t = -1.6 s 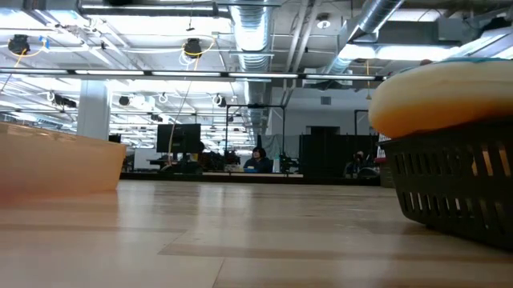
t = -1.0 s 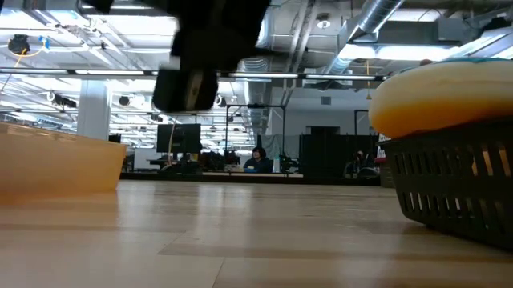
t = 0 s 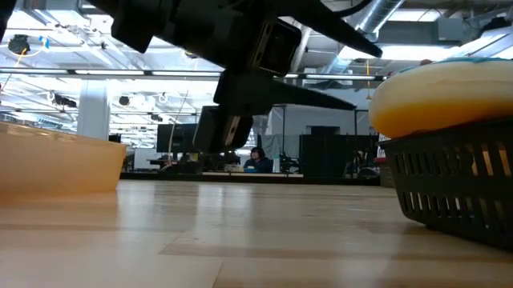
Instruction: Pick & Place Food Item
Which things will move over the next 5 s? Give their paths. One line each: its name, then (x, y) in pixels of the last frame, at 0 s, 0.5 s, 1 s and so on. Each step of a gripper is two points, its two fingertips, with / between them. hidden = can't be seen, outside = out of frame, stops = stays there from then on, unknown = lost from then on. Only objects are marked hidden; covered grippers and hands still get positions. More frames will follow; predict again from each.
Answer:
toy donut with blue icing: (457, 100) (477, 86) (497, 72) (477, 102) (477, 102) (477, 102) (486, 100) (502, 94) (511, 90) hidden hidden
black plastic basket: (469, 182) (475, 182) (481, 182) (484, 182) (484, 182) (484, 182) (487, 182) (491, 182) stops
robot's left gripper: (353, 106)/(377, 58) (347, 118)/(372, 72) (429, 137)/(475, 69) (445, 33)/outside (342, 4)/outside outside outside outside outside outside outside
robot's right gripper: outside outside outside outside outside outside (256, 75)/(280, 116) (350, 177)/(357, 195) outside/(504, 74) outside outside

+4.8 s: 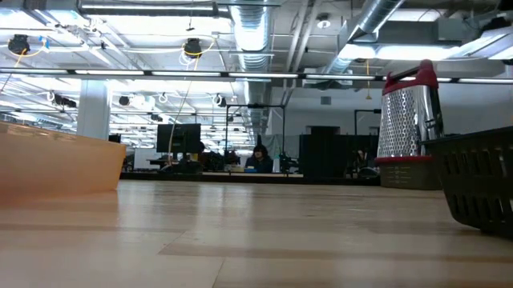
toy donut with blue icing: hidden hidden hidden (507, 96) (503, 111) (511, 112) (511, 121) (511, 126) (511, 126) hidden hidden
robot's right gripper: outside outside outside outside outside outside outside/(502, 90) outside outside outside outside/(480, 105)

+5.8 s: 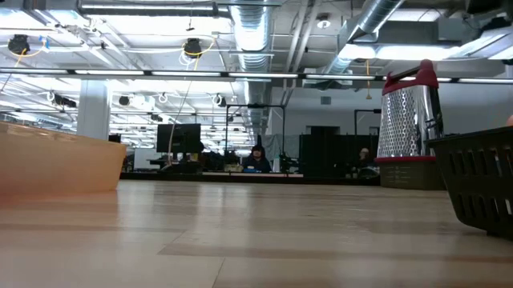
toy donut with blue icing: (511, 128) (511, 128) (511, 122) (489, 54) (498, 92) (507, 130) stops
robot's left gripper: outside outside outside outside outside outside outside (152, 42)/(141, 22) (126, 67)/(116, 53) (119, 80)/(108, 68) (129, 93)/(124, 82)
robot's right gripper: outside outside outside outside outside outside/(488, 56) outside outside outside outside outside

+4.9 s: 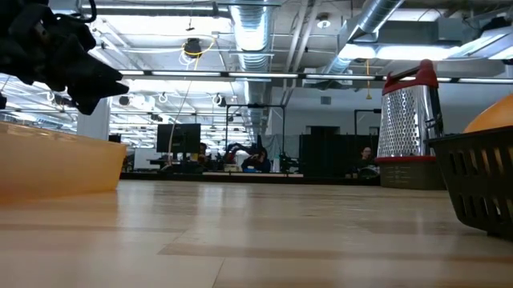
robot's left gripper: (128, 92)/(123, 80) (131, 101)/(126, 90) (130, 109)/(125, 99) (130, 108)/(126, 99) (130, 108)/(126, 99) (131, 108)/(126, 99) (132, 104)/(127, 94) stops
robot's right gripper: outside outside outside/(291, 1) (359, 50)/(355, 57) (388, 70)/(381, 76) (406, 75)/(399, 79) (406, 56)/(399, 62) stops

